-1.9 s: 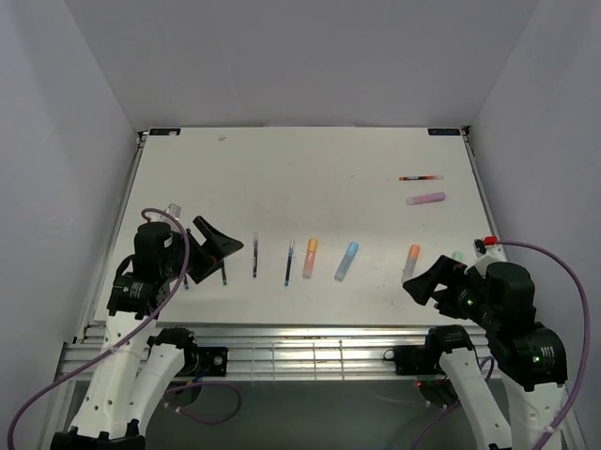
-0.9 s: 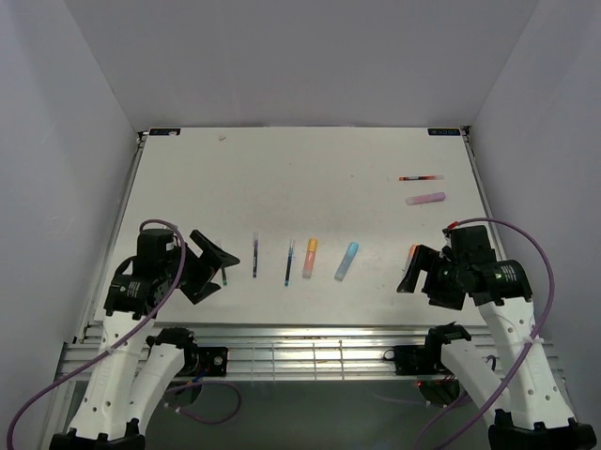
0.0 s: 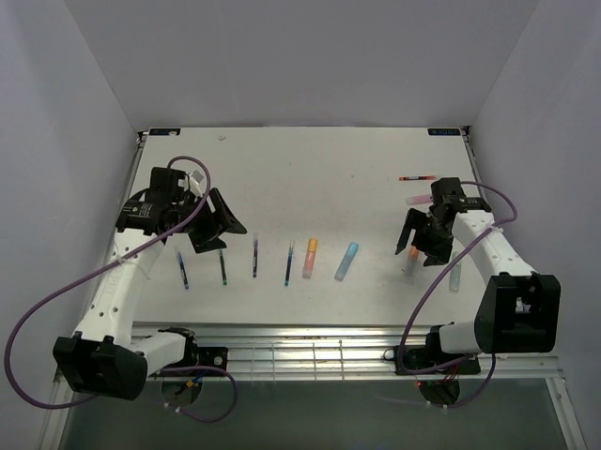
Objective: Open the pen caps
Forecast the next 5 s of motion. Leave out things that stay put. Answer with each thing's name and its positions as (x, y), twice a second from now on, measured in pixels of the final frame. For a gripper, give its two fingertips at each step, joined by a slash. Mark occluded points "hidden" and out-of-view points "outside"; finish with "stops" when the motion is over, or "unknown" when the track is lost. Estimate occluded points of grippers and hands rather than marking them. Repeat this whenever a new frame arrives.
orange-tipped grey highlighter body: (409, 266) (409, 266) hidden (386, 242) (349, 239) (313, 243) (302, 245) (298, 247) (297, 247) (301, 260) (315, 267)
orange highlighter cap: (414, 251) (414, 251) hidden (386, 224) (347, 221) (309, 227) (296, 229) (292, 230) (291, 230) (282, 215) (264, 188)
robot's left gripper: (226, 244)/(245, 230) (234, 242)/(251, 229) (241, 240)/(257, 228) (260, 238)/(277, 226) (280, 227)/(297, 215) (289, 228)/(305, 216) (291, 231)/(305, 221) (296, 228)/(301, 224) (296, 228)/(300, 225) (296, 222)/(300, 219) (264, 180)/(268, 176)
robot's right gripper: (398, 253)/(424, 264) (398, 265)/(419, 274) (399, 271)/(417, 278) (403, 270)/(408, 271) (325, 255)/(330, 255) (306, 259)/(311, 259) (297, 251)/(302, 251) (294, 252)/(299, 253) (288, 246)/(296, 246) (292, 243)/(297, 243) (310, 281)/(315, 280)

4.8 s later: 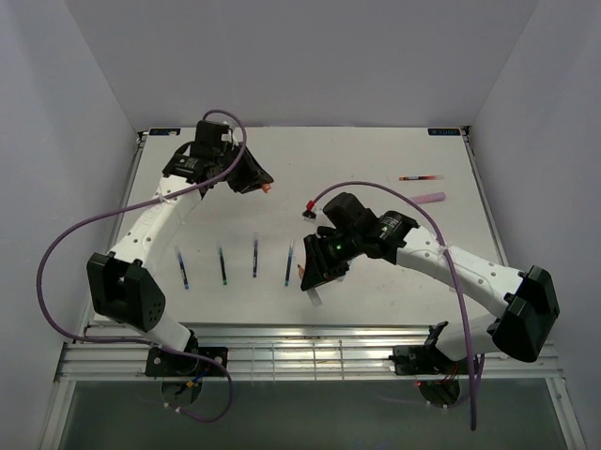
orange-tipped grey highlighter body: (309, 285) (328, 231) hidden hidden hidden hidden hidden (315, 202) stops
orange highlighter cap: (265, 187) (262, 191) (258, 193) (255, 196) (256, 202) stops
robot's left gripper: (268, 184)/(273, 180) (263, 189)/(267, 186) (256, 203)/(259, 199) (255, 196)/(257, 191) (255, 207)/(256, 203) (254, 208)/(258, 197) (253, 210)/(258, 195) (252, 215)/(258, 197) (247, 197)/(256, 176) (254, 215)/(267, 197) (255, 235)/(268, 220)
robot's right gripper: (303, 286)/(308, 284) (322, 229)/(328, 225) (326, 196)/(328, 190) (317, 200)/(318, 194) (317, 207)/(318, 201) (317, 206)/(318, 200) (315, 207)/(316, 198) (311, 210)/(315, 188) (309, 184)/(324, 159) (339, 235)/(368, 231) (338, 260)/(366, 268)

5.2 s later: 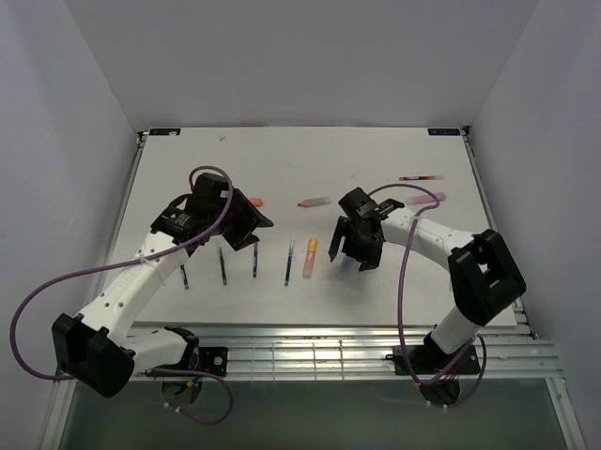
light blue highlighter body: (345, 265) (345, 265) (345, 264) (312, 254) (286, 248) (284, 248) (283, 248) (283, 241) (303, 247) (318, 218) (326, 207)
light blue highlighter cap: hidden hidden hidden hidden (277, 229) (275, 230) (273, 231) (273, 224) (246, 202) (246, 205) (253, 211)
robot's left gripper: (259, 238)/(272, 224) (262, 236)/(273, 225) (261, 235)/(272, 224) (268, 232)/(283, 218) (273, 230)/(288, 217) (278, 227)/(282, 223) (276, 230)/(281, 226) (273, 221)/(278, 217) (240, 189)/(244, 185) (247, 200)/(251, 196) (254, 209)/(257, 205)
robot's right gripper: (333, 259)/(359, 268) (334, 262)/(356, 270) (340, 273)/(345, 274) (310, 247)/(316, 246) (287, 259)/(291, 258) (282, 255)/(286, 254) (272, 247)/(281, 245) (276, 240)/(280, 239) (303, 263)/(308, 261) (324, 216)/(328, 211) (329, 210)/(331, 204)

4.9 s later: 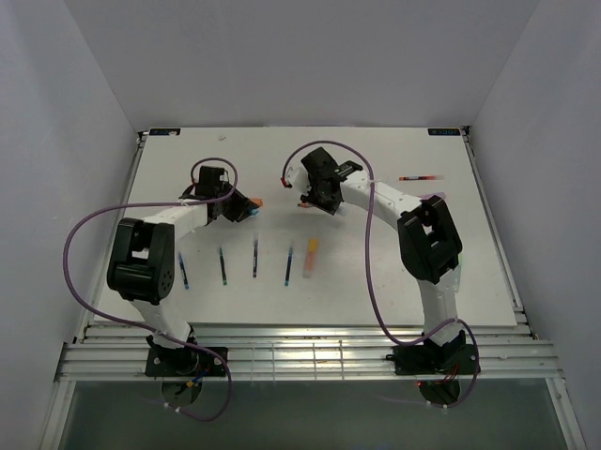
light blue highlighter body: (327, 206) (324, 212) (320, 213) (311, 214) (312, 213) (314, 212) (314, 212) (314, 212) (314, 212) (314, 212) hidden
robot's left gripper: (254, 211)/(257, 206) (254, 210)/(256, 206) (252, 212)/(254, 208) (252, 213)/(254, 209) (250, 217)/(255, 206) (249, 218)/(255, 206) (241, 208)/(249, 196) (238, 214)/(247, 203) (235, 234)/(245, 223) (235, 237)/(245, 227) (234, 240)/(245, 229)
robot's right gripper: (329, 209)/(332, 203) (325, 215)/(326, 210) (320, 214)/(322, 208) (310, 217)/(311, 212) (312, 215)/(313, 209) (312, 215)/(316, 203) (306, 202)/(313, 190) (313, 252)/(338, 240) (319, 258)/(348, 260) (299, 255)/(320, 260) (303, 265)/(315, 268)

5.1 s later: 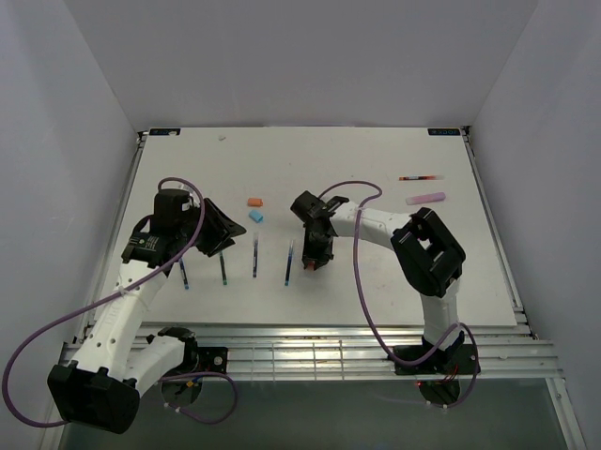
peach highlighter body: (311, 261) (298, 250) (275, 256) (272, 255) (273, 254) (289, 258) (310, 254) (337, 211) (339, 211) (332, 211) (324, 213)
yellow highlighter cap: hidden (291, 232) (268, 237) (265, 238) (263, 235) (266, 225) (252, 212) (255, 219) (255, 220) (257, 216) (255, 215)
robot's left gripper: (234, 240)/(244, 229) (254, 241)/(265, 231) (264, 236)/(276, 227) (271, 233)/(275, 230) (270, 231)/(274, 228) (264, 215)/(268, 212) (254, 210)/(258, 207) (258, 218)/(262, 215) (257, 221)/(261, 218) (258, 216)/(261, 213) (257, 216)/(260, 214)
robot's right gripper: (308, 266)/(314, 267) (295, 258)/(301, 257) (273, 262)/(278, 261) (270, 261)/(274, 261) (262, 254)/(266, 254) (287, 279)/(292, 279) (299, 254)/(305, 252) (334, 221)/(340, 218) (335, 217)/(340, 213) (330, 218)/(335, 214) (321, 221)/(326, 217)

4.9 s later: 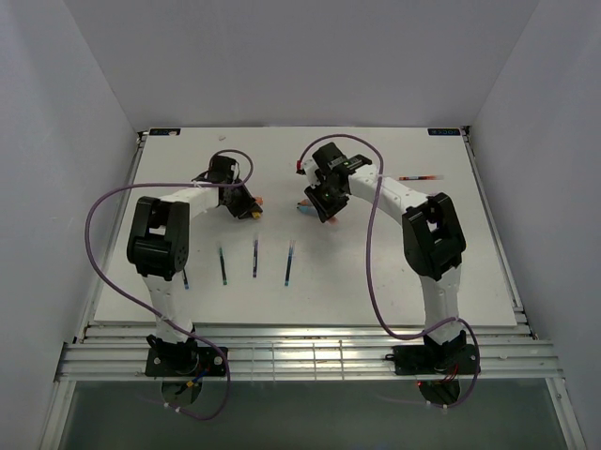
peach highlighter body: (325, 213) (315, 217) (314, 222) (310, 221) (311, 224) (311, 224) (311, 224) (311, 224) hidden hidden hidden
robot's left gripper: (257, 214)/(261, 211) (257, 220)/(260, 217) (260, 220)/(263, 216) (260, 220)/(262, 216) (255, 223)/(259, 217) (251, 223)/(257, 212) (246, 221)/(253, 209) (241, 215)/(248, 204) (243, 250)/(251, 239) (239, 259)/(248, 248) (240, 261)/(250, 250)
robot's right gripper: (323, 220)/(328, 216) (313, 225)/(317, 221) (315, 227)/(319, 222) (310, 228)/(314, 223) (309, 229)/(315, 221) (309, 225)/(316, 215) (299, 218)/(318, 203) (306, 261)/(334, 253) (278, 273)/(299, 273) (289, 279)/(293, 279) (300, 276)/(301, 276)

